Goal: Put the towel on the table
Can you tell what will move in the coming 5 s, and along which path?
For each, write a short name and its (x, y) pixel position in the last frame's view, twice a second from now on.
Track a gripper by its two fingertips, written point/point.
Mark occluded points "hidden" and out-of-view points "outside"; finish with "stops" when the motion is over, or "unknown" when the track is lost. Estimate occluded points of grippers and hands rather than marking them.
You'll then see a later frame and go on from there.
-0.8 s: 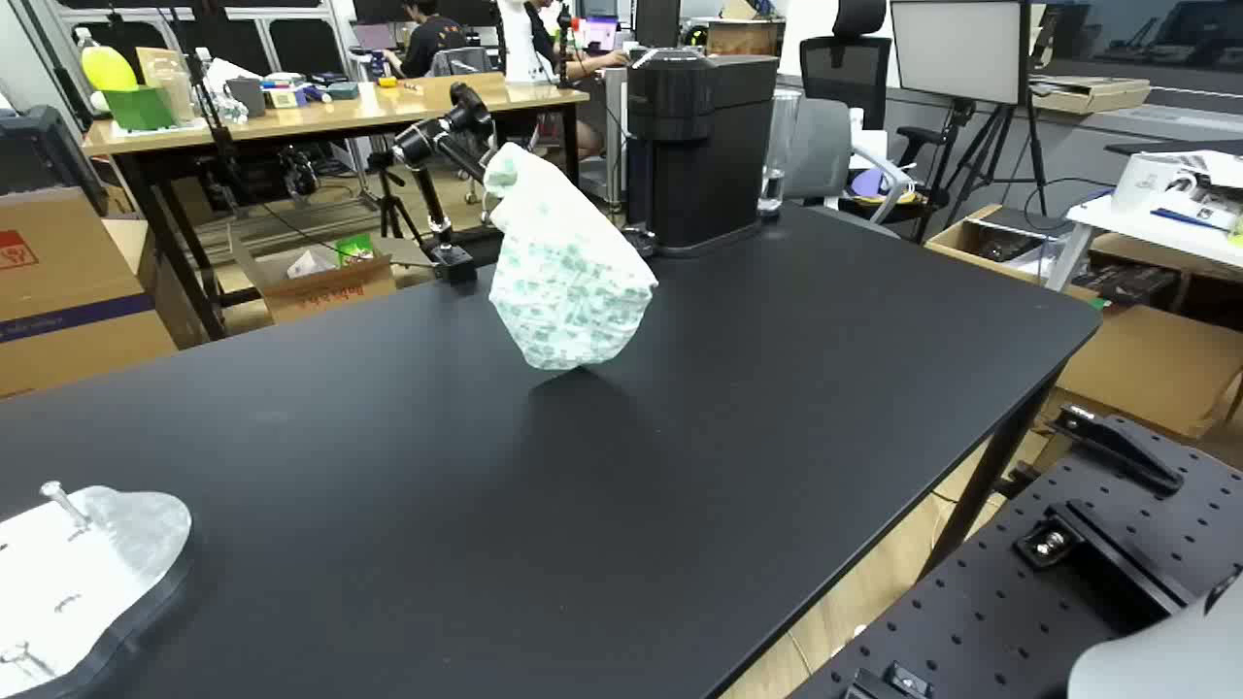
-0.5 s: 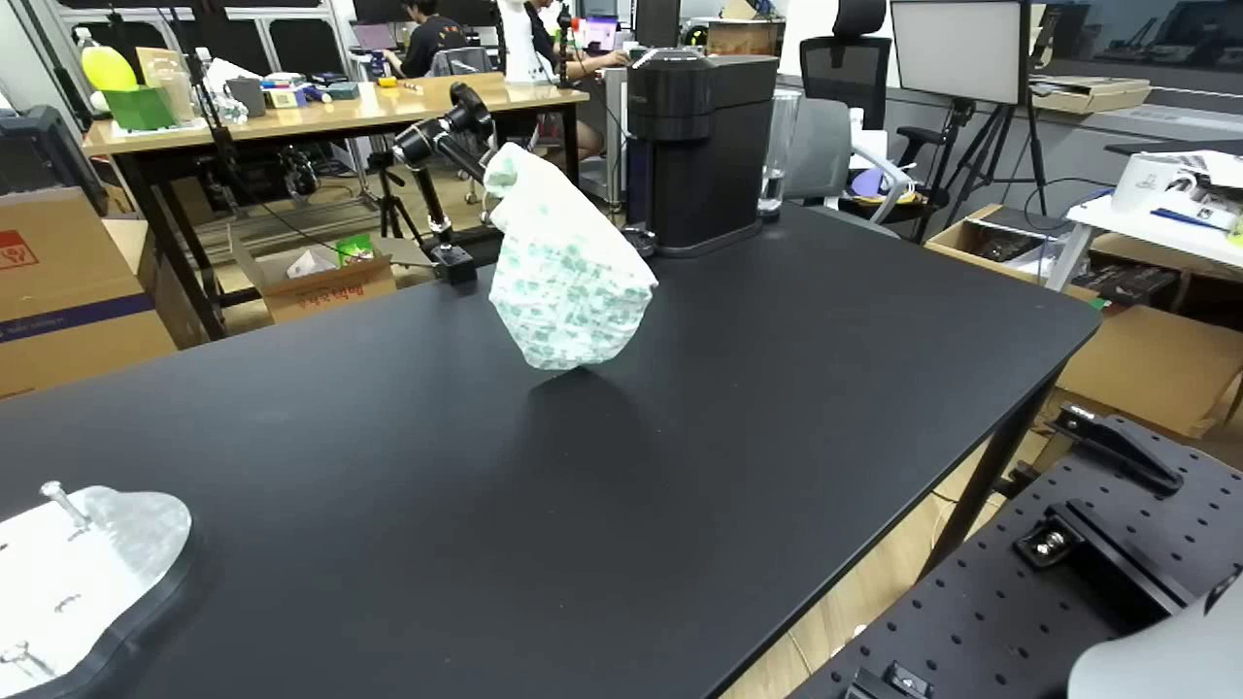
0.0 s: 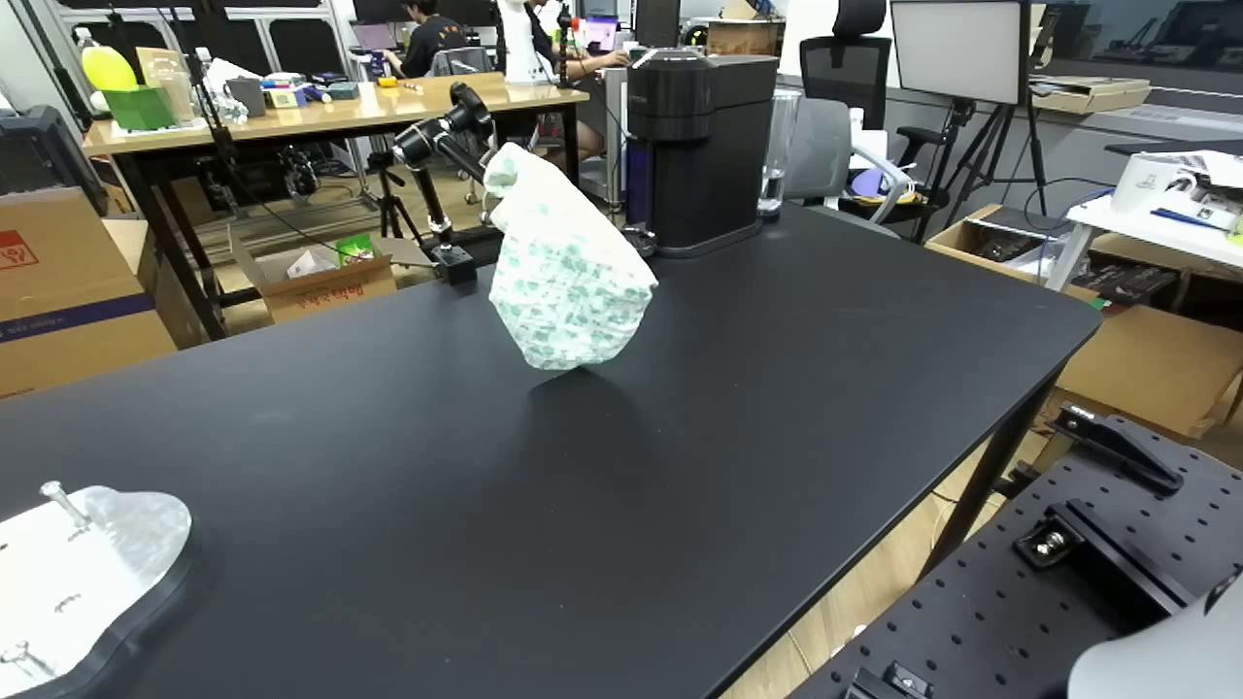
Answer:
white towel with green pattern: (565, 266) (565, 266) (565, 266) (565, 266) (565, 266) (565, 266) (565, 267) (565, 268) (526, 238) (557, 180) (621, 151)
black robot gripper: outside outside outside (516, 151)/(613, 129) (491, 151)/(577, 127) (513, 159)/(573, 136) (512, 159)/(547, 146) (511, 159)/(520, 155) (494, 99)/(503, 96) outside outside

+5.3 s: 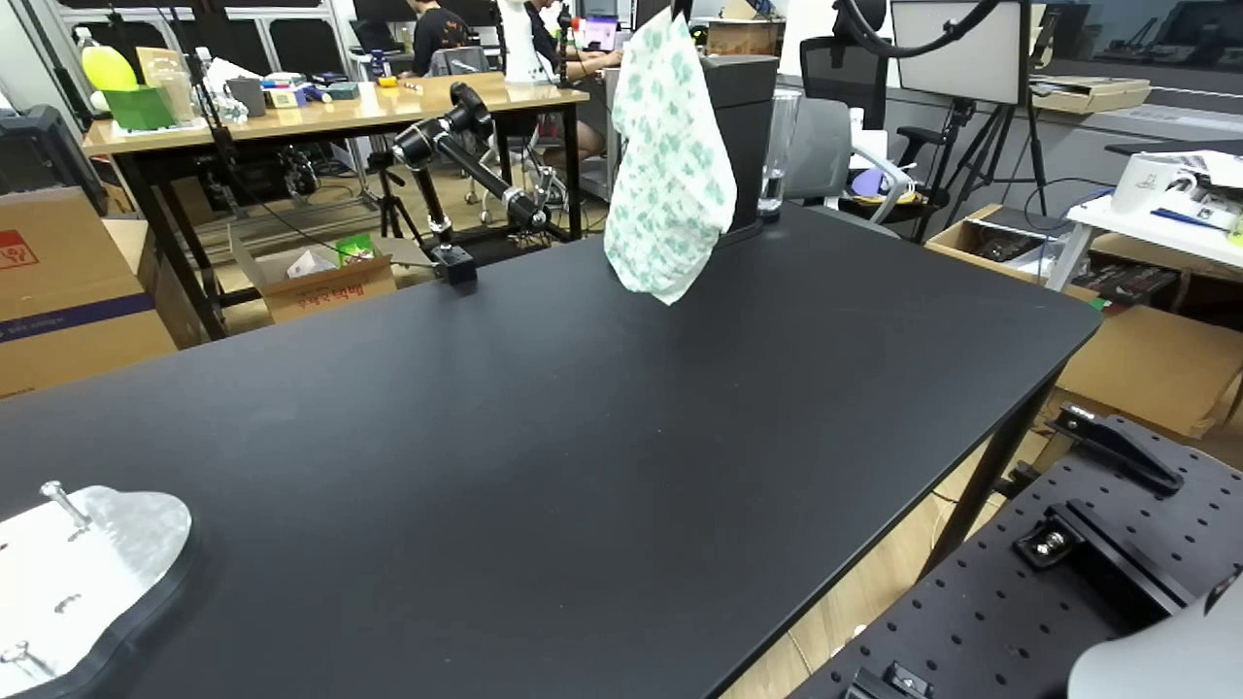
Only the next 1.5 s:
white towel with green pattern: (668, 169) (677, 230) (687, 291) (695, 348)
black robot gripper: (676, 21)/(686, 21) (672, 56)/(707, 58) (668, 90)/(728, 95) (664, 122)/(748, 130)

